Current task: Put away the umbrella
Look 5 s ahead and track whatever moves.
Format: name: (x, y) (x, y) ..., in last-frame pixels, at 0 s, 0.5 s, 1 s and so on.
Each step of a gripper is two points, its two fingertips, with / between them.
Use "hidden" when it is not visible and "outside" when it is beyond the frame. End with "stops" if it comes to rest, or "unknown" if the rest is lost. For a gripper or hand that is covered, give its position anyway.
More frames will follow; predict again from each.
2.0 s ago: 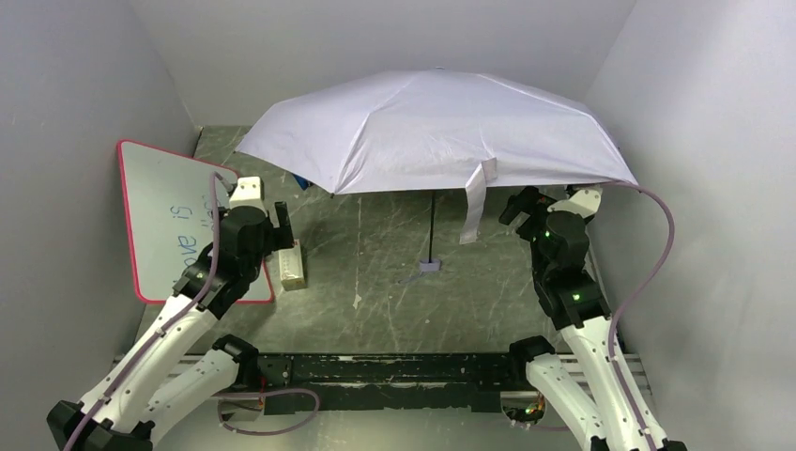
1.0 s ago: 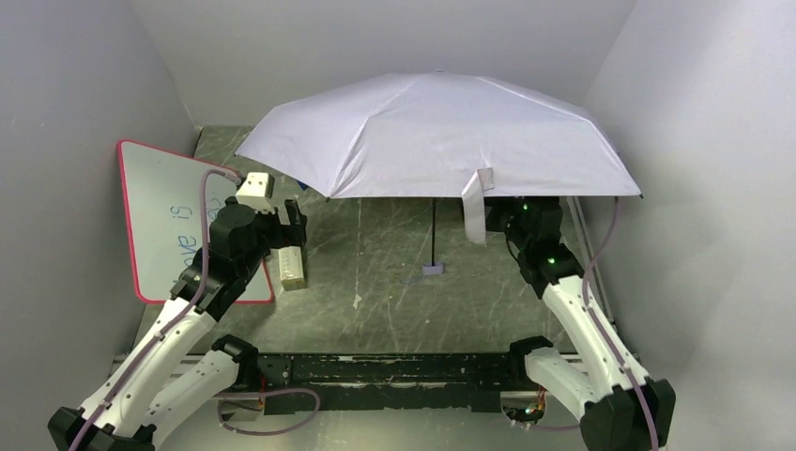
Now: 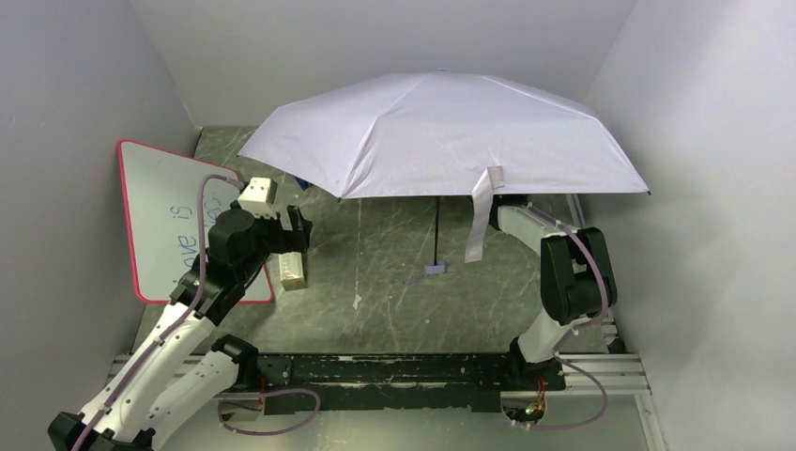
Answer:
lavender umbrella with black lining: (442, 146) (448, 141) (455, 113) (448, 102) (441, 109) (452, 131) (464, 150) (467, 138) (452, 119) (447, 113) (445, 113)
robot's left gripper: (275, 218)/(310, 221) (273, 220)/(310, 222) (315, 197)/(339, 205) (387, 200)/(407, 219) (422, 220)/(439, 239) (429, 209)/(440, 219) (435, 212)/(437, 214) (429, 212)/(431, 213) (422, 210)/(424, 211) stops
robot's right gripper: (422, 161)/(436, 163) (426, 140)/(427, 140) (427, 123)/(428, 124) (412, 141)/(412, 142) (403, 151)/(403, 151) (400, 155)/(401, 155) (400, 155)/(401, 155) (408, 160)/(414, 159) (436, 140)/(443, 143) (438, 118)/(446, 128) (436, 102)/(442, 112)

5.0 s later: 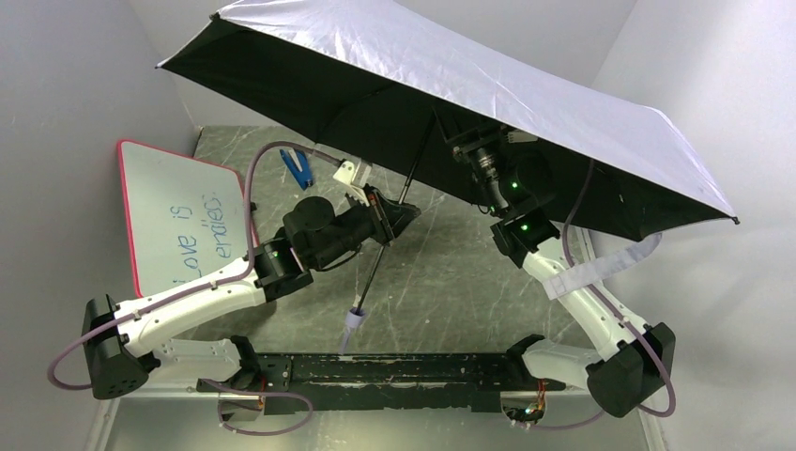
lavender umbrella with black lining: (445, 113) (444, 112) (438, 110) (438, 143) (438, 177) (443, 160) (455, 147) (462, 160) (450, 169) (437, 190) (435, 152)
robot's left gripper: (418, 208)/(420, 210) (417, 208)/(419, 209) (414, 207)/(417, 208) (411, 212)/(413, 213) (413, 219)/(423, 225) (412, 243)/(428, 258) (419, 263)/(425, 270) (419, 265)/(420, 266) (421, 237)/(423, 238) (424, 224)/(430, 227) (412, 223)/(435, 239)
robot's right gripper: (436, 101)/(442, 112) (434, 93)/(437, 100) (433, 95)/(433, 96) (414, 148)/(415, 149) (422, 165)/(424, 167) (446, 136)/(448, 138) (462, 127)/(464, 129) (461, 127)/(464, 128) (419, 188)/(421, 189) (426, 194)/(428, 196) (433, 154)/(434, 157)

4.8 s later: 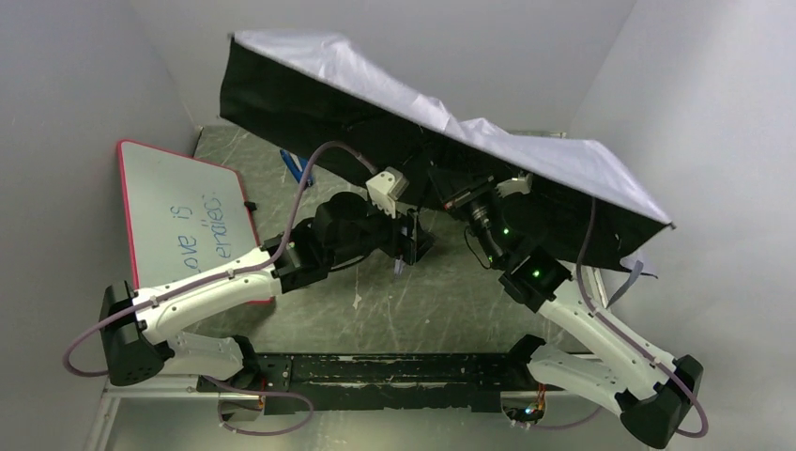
lavender umbrella with black lining: (435, 152) (435, 153) (434, 154) (434, 156) (431, 173) (431, 183) (433, 188) (433, 199) (433, 199) (426, 203) (422, 207)
robot's left gripper: (413, 222)/(438, 239) (413, 220)/(422, 227) (400, 240)/(410, 246) (399, 254)/(409, 260) (397, 264)/(406, 269) (396, 266)/(404, 271) (394, 264)/(403, 268) (393, 270)/(402, 274) stops
robot's right gripper: (432, 170)/(434, 172) (431, 147)/(432, 150) (419, 182)/(421, 186) (416, 203)/(418, 206) (414, 218)/(416, 221) (417, 230)/(429, 240) (434, 238)/(451, 247) (466, 158)/(483, 160) (494, 148)/(513, 154) (476, 175)/(491, 180) (446, 203)/(460, 208)

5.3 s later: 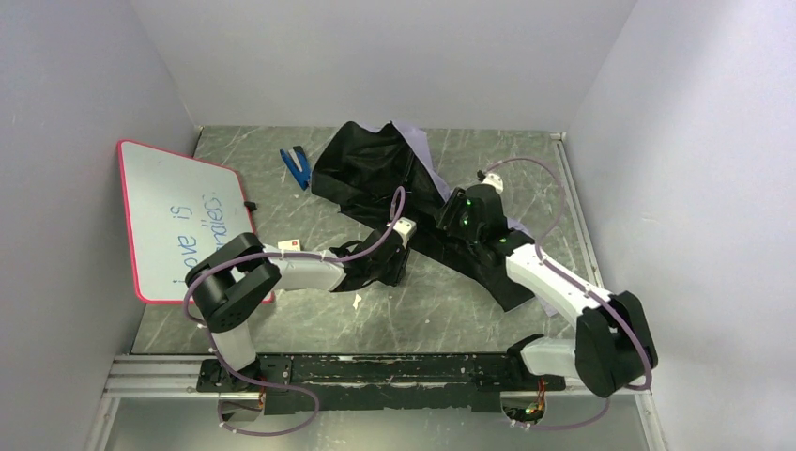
lavender umbrella with black lining: (420, 209) (423, 215) (425, 219) (425, 220) (427, 223) (429, 226) (433, 231) (434, 232) (433, 232) (436, 233) (443, 238)
robot's left gripper: (398, 270)/(406, 274) (389, 260)/(409, 272) (407, 193)/(418, 202) (396, 150)/(405, 155) (400, 201)/(401, 201) (412, 221)/(414, 222) (385, 149)/(398, 156) (332, 156)/(336, 157) (330, 175)/(331, 175) (338, 194)/(339, 194) (368, 214)/(368, 215)
robot's right gripper: (437, 213)/(450, 218) (426, 220)/(440, 224) (423, 221)/(437, 224) (424, 220)/(438, 223) (423, 220)/(437, 223) (421, 223)/(435, 226) (449, 189)/(469, 192) (515, 198)/(530, 206) (544, 228)/(549, 233) (527, 246)/(529, 247) (497, 250)/(499, 251)

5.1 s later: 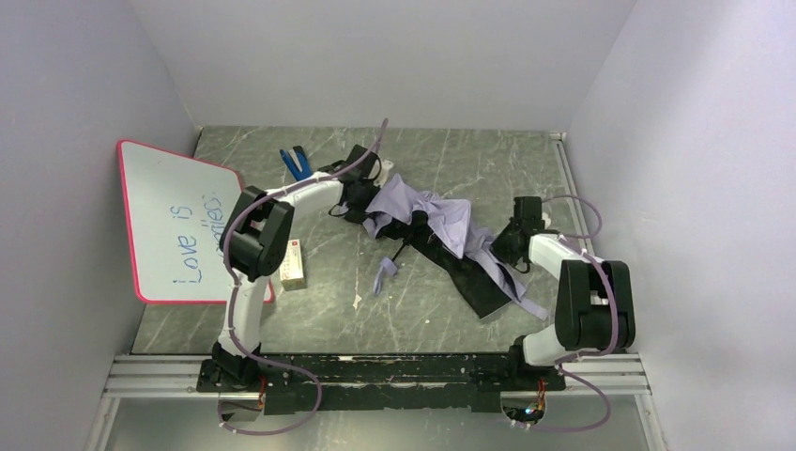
robot's left gripper: (374, 218)/(374, 218) (413, 244)/(413, 245) (416, 256)/(416, 256) (385, 213)/(393, 220) (365, 223)/(375, 229) (380, 241)/(384, 243) (407, 245)/(408, 246) (423, 225)/(426, 228) (365, 191)/(380, 199) (368, 244)/(385, 255) (381, 269)/(405, 289)
robot's right gripper: (490, 252)/(491, 253) (455, 235)/(457, 237) (438, 228)/(441, 230) (488, 210)/(501, 217) (505, 246)/(523, 257) (520, 260)/(535, 271) (492, 262)/(500, 267) (443, 271)/(450, 275) (458, 264)/(479, 275) (446, 295)/(467, 306) (436, 309)/(454, 319)

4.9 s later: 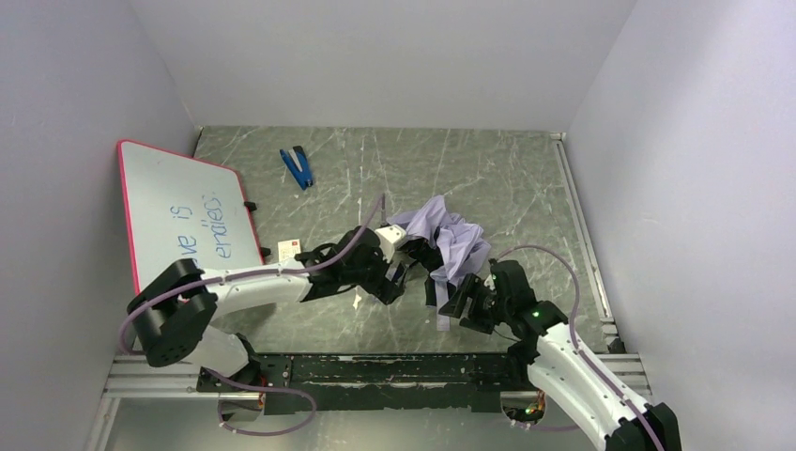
lavender umbrella with black lining: (437, 247) (437, 247) (437, 247) (437, 238) (435, 225) (431, 217) (430, 217) (430, 217) (430, 213) (430, 203) (430, 204)
robot's left gripper: (381, 270)/(403, 290) (383, 268)/(405, 287) (389, 272)/(401, 282) (388, 270)/(397, 277) (386, 246)/(394, 252) (380, 236)/(388, 242) (382, 236)/(390, 242) (383, 237)/(391, 243) (382, 230)/(390, 237) (378, 214)/(385, 221) (378, 214)/(385, 221)
robot's right gripper: (441, 311)/(460, 321) (432, 306)/(447, 314) (431, 299)/(442, 305) (436, 306)/(438, 307) (438, 312)/(438, 312) (445, 271)/(445, 271) (428, 275)/(428, 275) (407, 281)/(407, 281) (429, 232)/(429, 232) (463, 279)/(463, 279) (443, 311)/(443, 311)

